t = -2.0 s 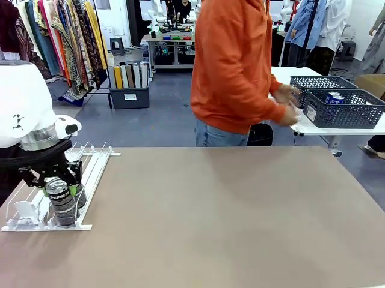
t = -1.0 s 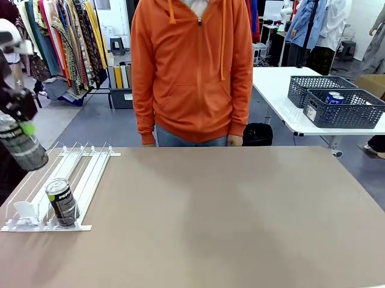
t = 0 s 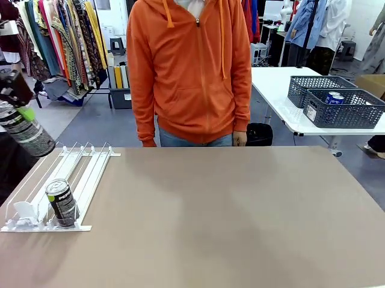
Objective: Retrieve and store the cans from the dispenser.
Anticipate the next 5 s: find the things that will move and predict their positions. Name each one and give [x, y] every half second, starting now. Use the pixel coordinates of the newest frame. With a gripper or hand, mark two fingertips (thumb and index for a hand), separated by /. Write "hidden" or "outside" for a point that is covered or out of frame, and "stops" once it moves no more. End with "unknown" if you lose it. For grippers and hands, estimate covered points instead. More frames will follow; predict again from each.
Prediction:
black Pepsi can: [25, 129] [121, 127] [148, 151] [176, 176] [193, 189] [194, 190] [195, 194] stops
dark gray plastic basket: [322, 92] [322, 92] [324, 83] [326, 73] [342, 55] [330, 99] [306, 162] [304, 177] [308, 180] stops
human hand on the left: [156, 158]/[152, 166] [190, 156]/[187, 164] [237, 122]/[237, 128] [284, 89]/[286, 93] [313, 60]/[324, 63] [290, 86]/[299, 94] [261, 125]/[262, 139] [227, 140]/[226, 152] [193, 149]/[189, 158] [183, 150]/[180, 157] [188, 150]/[184, 157]
human hand on the right: [235, 143]/[237, 149] [238, 126]/[241, 133] [259, 100]/[263, 105] [280, 73]/[284, 77] [306, 50]/[310, 54] [304, 80]/[308, 86] [293, 122]/[299, 130] [278, 136]/[282, 143] [262, 142]/[265, 149] [256, 145]/[258, 152] outside
robot's left gripper: [30, 118]/[4, 119] [135, 121]/[114, 117] [195, 153]/[179, 144] [204, 188]/[190, 179] [202, 187]/[189, 177] [206, 186]/[187, 172] [209, 179]/[187, 165] [174, 113]/[151, 116] [49, 87]/[39, 109] [7, 121]/[8, 149] [3, 117]/[3, 145]

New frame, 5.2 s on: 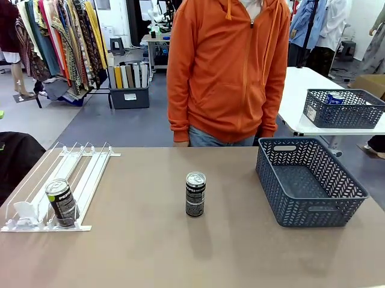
black Pepsi can: [195, 194] [195, 194] [195, 194] [231, 171] [292, 147] [308, 162] stops
black Pepsi can: [63, 203] [63, 203] [63, 203] [63, 203] [63, 203] [63, 203] [63, 203] [63, 203] [63, 203] [63, 203] [48, 171]
human hand on the left: [188, 151]/[184, 158] [196, 144]/[194, 151] [208, 170]/[189, 184] [240, 167]/[237, 176] [295, 138]/[304, 149] [293, 141]/[302, 154] [258, 119]/[261, 127] [207, 132]/[205, 139] [186, 146]/[182, 154] [187, 156]/[183, 163] [175, 156]/[171, 163]
human hand on the right: outside outside [242, 151]/[245, 158] [244, 150]/[247, 157] outside [250, 145]/[253, 151] [255, 146]/[258, 152] [256, 147]/[258, 154] [253, 148]/[256, 154] outside [247, 149]/[250, 156]
robot's left gripper: [3, 117]/[3, 145] [3, 117]/[4, 145] [25, 133]/[10, 153] [51, 155]/[17, 157] [57, 157]/[22, 158] [69, 172]/[35, 174] [76, 188]/[43, 190] [77, 195]/[45, 197] [73, 197]/[50, 199] [72, 197]/[51, 199] [58, 166]/[35, 167]

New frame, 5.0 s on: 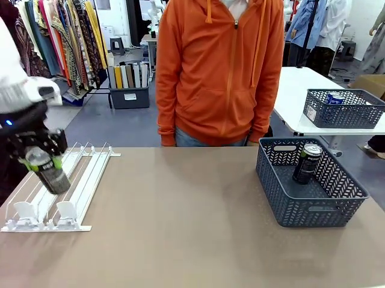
black Pepsi can: [48, 171] [46, 166] [44, 162] [77, 155] [175, 156] [197, 184] [180, 195] stops
human hand on the left: [175, 156]/[171, 163] [171, 157]/[168, 164] [167, 157]/[164, 165] [167, 158]/[163, 165] outside outside outside outside outside outside [197, 116]/[192, 119]
human hand on the right: [247, 149]/[250, 156] [243, 152]/[245, 159] [238, 154]/[241, 161] [236, 156]/[239, 162] [238, 153]/[241, 160] stops
robot's left gripper: [58, 166]/[35, 167] [40, 151]/[15, 153] [43, 153]/[18, 155] [82, 145]/[61, 147] [186, 154]/[168, 151] [206, 181]/[189, 174] [187, 197]/[175, 186] [188, 196]/[175, 185] [192, 194]/[174, 179] [192, 160]/[168, 149] [141, 106]/[117, 109]

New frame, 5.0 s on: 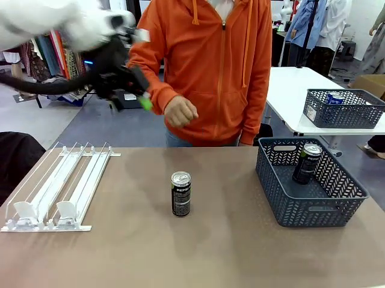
black Pepsi can: [307, 163] [307, 163] [307, 163] [307, 163] [307, 163] [307, 163] [307, 163] [308, 157] [309, 124] [310, 92] [306, 76]
black Pepsi can: [181, 194] [186, 193] [286, 142] [283, 163] [283, 163] [283, 163] [283, 163] [285, 156] [295, 126] [305, 95] [307, 80]
dark gray plastic basket: [309, 182] [309, 182] [309, 182] [309, 182] [309, 182] [309, 182] [309, 182] [311, 174] [317, 138] [324, 101] [322, 82]
human hand on the left: [197, 116]/[192, 119] [197, 181]/[188, 191] [292, 121]/[293, 133] [295, 149]/[300, 154] [222, 147]/[221, 154] [207, 143]/[204, 151] [230, 138]/[229, 148] [252, 129]/[254, 140] [273, 106]/[277, 115] [294, 84]/[300, 91] [305, 74]/[311, 80]
human hand on the right: [239, 152]/[242, 160] [239, 146]/[242, 154] [241, 145]/[244, 151] [244, 143]/[247, 148] [253, 144]/[255, 151] [265, 141]/[268, 148] [279, 136]/[284, 142] [290, 126]/[296, 132] [289, 101]/[295, 105] [288, 75]/[294, 79] [288, 60]/[294, 64]
robot's left gripper: [141, 106]/[117, 109] [15, 96]/[19, 119] outside/[12, 134] outside/[9, 129] stops

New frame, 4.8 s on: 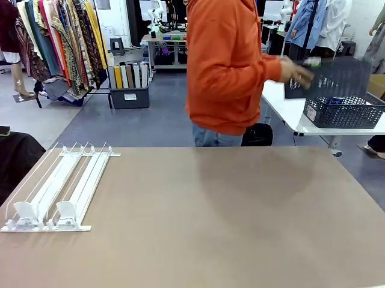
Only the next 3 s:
black Pepsi can: [311, 73] [298, 82] [296, 88] [305, 88] stops
black Pepsi can: [311, 76] [300, 85] [299, 91] [308, 91] stops
dark gray plastic basket: [328, 79] [314, 86] [311, 91] [321, 91] stops
human hand on the left: [307, 70]/[313, 76] [302, 80]/[308, 86] [294, 88]/[297, 95] [260, 114]/[258, 121] [210, 146]/[206, 154] [184, 149]/[181, 157] [159, 152]/[155, 160]
human hand on the right: [288, 60]/[294, 64] outside outside [269, 97]/[268, 104] [238, 132]/[239, 137] [235, 140]/[237, 146] [232, 147]/[235, 154]

